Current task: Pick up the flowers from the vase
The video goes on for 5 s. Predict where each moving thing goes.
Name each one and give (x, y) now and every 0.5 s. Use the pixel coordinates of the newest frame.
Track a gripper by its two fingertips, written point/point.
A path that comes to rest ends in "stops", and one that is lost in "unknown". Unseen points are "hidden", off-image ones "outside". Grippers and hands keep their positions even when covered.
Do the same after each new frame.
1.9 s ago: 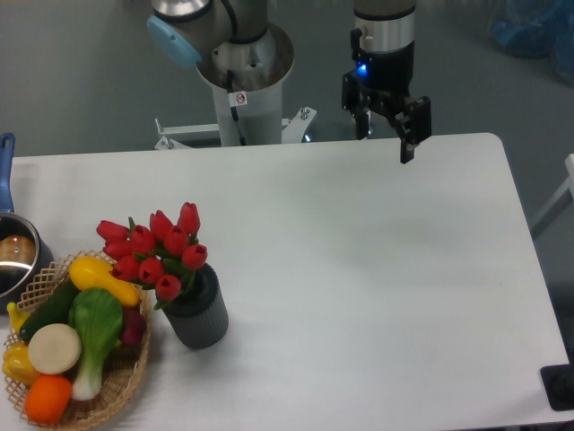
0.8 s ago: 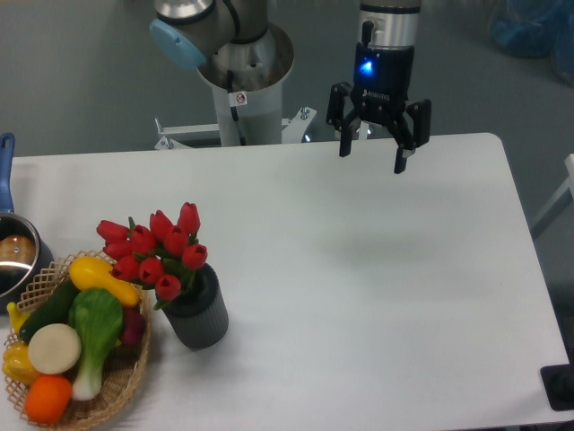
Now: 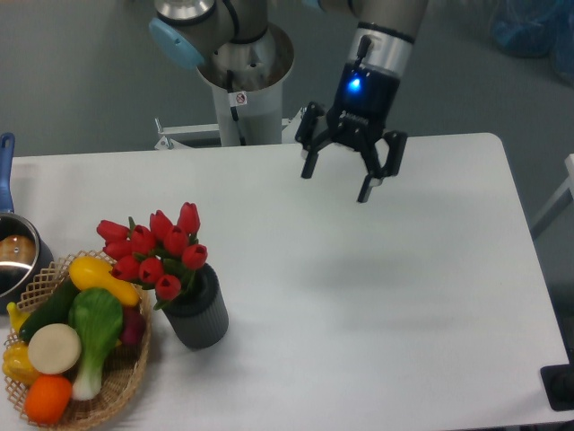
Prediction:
gripper: (371, 194)/(318, 174) (319, 230)/(272, 200) (262, 258)/(226, 221) (234, 267)/(201, 225) (225, 276)/(194, 233) (211, 284)/(184, 240) (202, 289)/(177, 245) (194, 298)/(170, 252) (187, 302)/(165, 256) (183, 301)/(161, 254) (175, 296)/(157, 257)

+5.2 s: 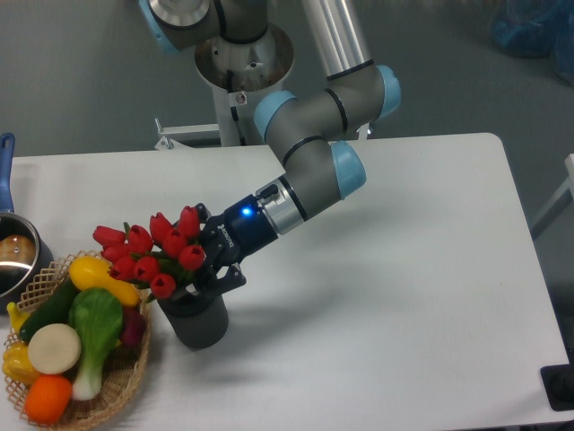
red tulip bouquet: (156, 256) (158, 255) (159, 253) (160, 249) (157, 238) (153, 225) (144, 213) (135, 202) (127, 190) (123, 176) (118, 164)
gripper: (172, 294)/(157, 262) (171, 291)/(160, 268) (172, 287)/(163, 268) (170, 284)/(160, 265) (168, 272)/(158, 253) (163, 258)/(152, 238) (155, 252)/(144, 232) (142, 240)/(131, 219) (136, 228)/(124, 207) (131, 216)/(119, 194) (126, 206)/(113, 183)

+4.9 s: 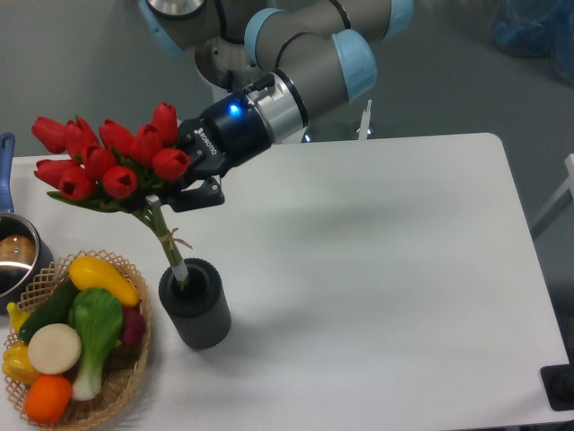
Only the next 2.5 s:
red tulip bouquet: (118, 167) (116, 154) (174, 156) (272, 169) (332, 169) (343, 180)
gripper: (128, 210)/(115, 188) (124, 198)/(110, 174) (188, 198)/(169, 177) (293, 201)/(268, 186) (355, 199)/(330, 187) (359, 210)/(336, 199)

